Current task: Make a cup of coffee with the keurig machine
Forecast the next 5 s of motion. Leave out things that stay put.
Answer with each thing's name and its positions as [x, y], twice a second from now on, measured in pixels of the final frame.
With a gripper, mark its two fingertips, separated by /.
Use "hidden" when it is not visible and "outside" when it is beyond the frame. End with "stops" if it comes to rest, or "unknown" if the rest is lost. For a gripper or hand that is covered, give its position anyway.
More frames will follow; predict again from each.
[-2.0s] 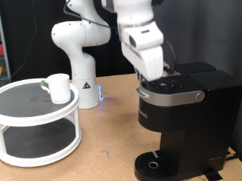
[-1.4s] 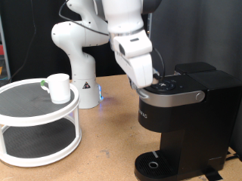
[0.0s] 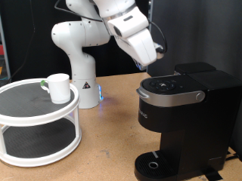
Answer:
robot gripper: [144, 69]/[142, 68] [142, 65]/[140, 63] [124, 55]/[122, 54] [114, 55]/[112, 53] [105, 57]/[105, 56] [97, 60]/[97, 58] [88, 57]/[89, 55] [76, 52]/[77, 49] [66, 46]/[68, 43] [56, 44]/[58, 41] [46, 42]/[48, 39]

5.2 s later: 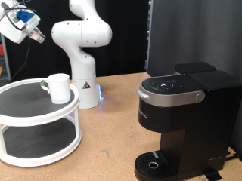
white mug with green-taped handle: [58, 89] [58, 89] [58, 89] [58, 89] [58, 89] [58, 89] [58, 89] [58, 89] [58, 89] [58, 85] [59, 75]
robot gripper: [42, 41]/[44, 38] [37, 40]/[39, 37] [37, 47]/[39, 44] [40, 61]/[42, 58] [42, 71]/[46, 65] [41, 78]/[49, 69] [39, 83]/[50, 73] [39, 85]/[51, 75] [40, 86]/[50, 77] [42, 83]/[50, 75] [43, 74]/[49, 67]

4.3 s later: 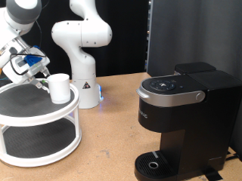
white mug with green-taped handle: [58, 89] [59, 79] [59, 69] [60, 59] [63, 64] [82, 75] [95, 83] [98, 93] [100, 107] [102, 120] [106, 125]
robot gripper: [41, 87]/[50, 78] [42, 77]/[50, 70] [44, 68]/[49, 63] [46, 58]/[48, 55] [49, 61]/[51, 58] [67, 72]/[70, 69] [80, 79]/[83, 76] [83, 89]/[86, 86] [86, 103]/[89, 100] [88, 116]/[91, 113] [92, 121]/[95, 118]

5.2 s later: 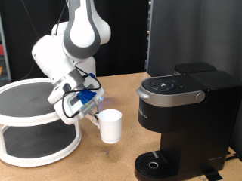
white mug with green-taped handle: [109, 126] [119, 130] [130, 139] [140, 143] [147, 145] [149, 149] [150, 152] stops
robot gripper: [95, 122]/[98, 118] [104, 126]/[107, 122] [116, 135]/[119, 131] [126, 138]/[129, 134] [132, 141]/[135, 136] [134, 144]/[137, 140] [134, 146]/[138, 141] [127, 143]/[134, 132] [119, 139]/[130, 123] [116, 129]/[126, 112] [113, 119]/[122, 101]

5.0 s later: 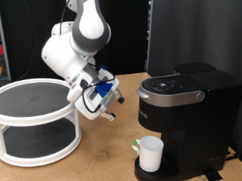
robot gripper: [113, 119]/[122, 101] [112, 99]/[120, 81] [122, 81]/[127, 63] [123, 54]/[128, 36] [127, 62]/[128, 46] [136, 59]/[133, 45] [157, 34]/[160, 16] [144, 50]/[140, 37] [127, 57]/[125, 46] [117, 60]/[116, 50] [122, 62]/[120, 52]

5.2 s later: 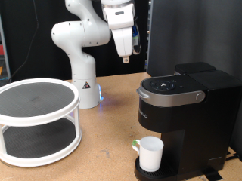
robot gripper: [126, 63]/[123, 53] [137, 54]/[132, 45] [147, 51]/[141, 42] [157, 49]/[149, 40] [167, 46]/[154, 38] [178, 42]/[162, 35] [182, 45]/[165, 35] [179, 54]/[164, 43] [174, 65]/[163, 56] [171, 74]/[163, 67] [168, 82]/[164, 78]

